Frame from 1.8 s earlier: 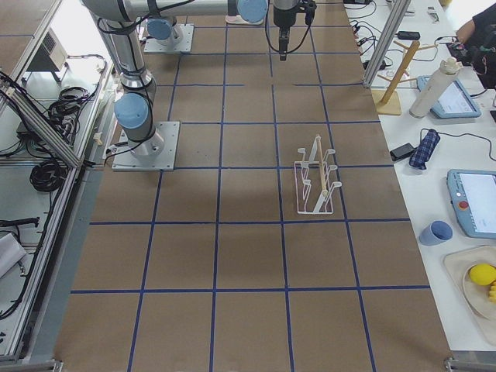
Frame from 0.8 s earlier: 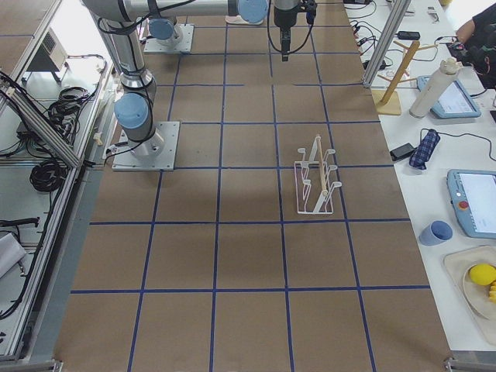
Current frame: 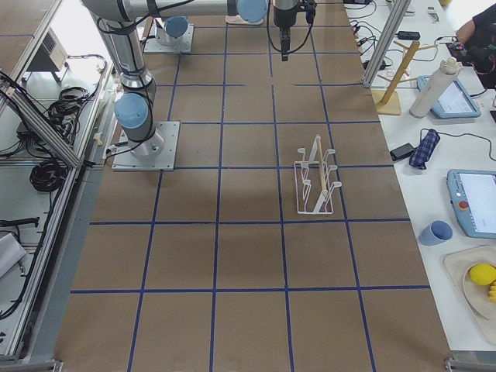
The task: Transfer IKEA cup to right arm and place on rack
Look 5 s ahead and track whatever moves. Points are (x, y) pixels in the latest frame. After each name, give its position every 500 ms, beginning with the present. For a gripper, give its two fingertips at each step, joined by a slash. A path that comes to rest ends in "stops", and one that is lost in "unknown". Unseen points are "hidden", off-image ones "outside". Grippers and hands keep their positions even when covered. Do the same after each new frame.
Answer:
robot's left gripper: outside outside outside outside outside/(261, 2) (265, 1)/(261, 3) (261, 3)/(261, 3) outside outside outside outside
robot's right gripper: (284, 46)/(285, 62) (284, 46)/(285, 61) (284, 46)/(285, 61) (285, 46)/(285, 61) (285, 46)/(285, 61) (285, 46)/(285, 61) (285, 46)/(285, 61) (285, 46)/(285, 61) (287, 47)/(286, 63) (285, 48)/(282, 66) (275, 41)/(266, 63)

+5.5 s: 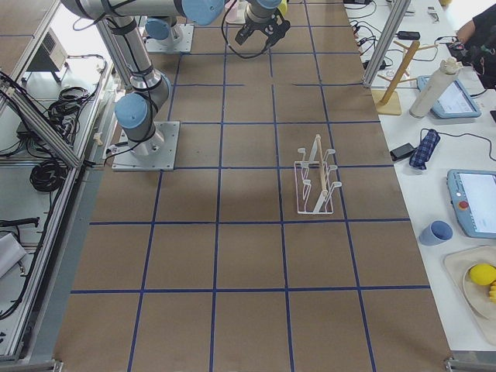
yellow cup: (280, 7) hidden hidden hidden hidden hidden hidden hidden hidden hidden (269, 26)
robot's left gripper: (276, 9)/(277, 9) (271, 19)/(271, 18) (269, 21)/(269, 20) (265, 20)/(265, 19) (265, 20)/(265, 20) (265, 21)/(265, 20) (265, 22)/(265, 21) (265, 21)/(265, 19) (264, 24)/(265, 16) (269, 23)/(273, 3) (271, 19)/outside
robot's right gripper: (262, 24)/(246, 44) (265, 17)/(242, 27) (275, 18)/(250, 22) (285, 29)/(260, 31) (285, 26)/(260, 29) (280, 19)/(256, 23) (278, 16)/(255, 22) (276, 16)/(258, 21) (278, 15)/(261, 19) (282, 15)/(265, 21) (283, 32)/(267, 40)

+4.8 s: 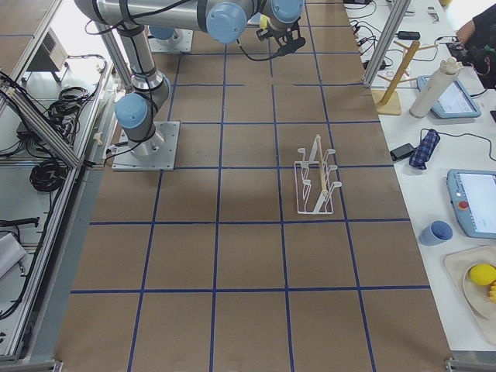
yellow cup: (269, 22) (269, 36) (270, 55) (270, 76) (270, 98) (280, 115) (287, 126) (294, 135) (300, 145) (301, 147) (300, 153)
robot's left gripper: (272, 20)/outside (270, 21)/(276, 3) (269, 32)/(273, 23) (272, 29)/(272, 31) (277, 3)/(274, 11) outside outside outside outside stops
robot's right gripper: (284, 26)/(268, 34) (283, 41)/(269, 52) (273, 60)/(263, 72) (275, 77)/(266, 89) (279, 93)/(273, 105) (289, 108)/(285, 119) (298, 122)/(295, 133) (305, 130)/(302, 142) (307, 136)/(305, 148) stops

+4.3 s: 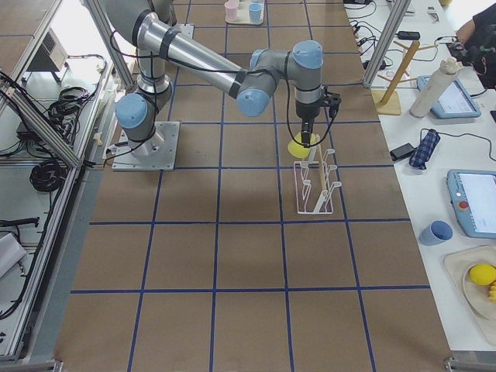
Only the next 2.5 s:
yellow cup: (301, 145) (301, 151) (300, 157) stops
robot's right gripper: (309, 137)/(307, 148) (310, 138)/(308, 150) (305, 123)/(302, 140) (297, 84)/(298, 100) (275, 52)/(280, 67) (262, 41)/(267, 56)

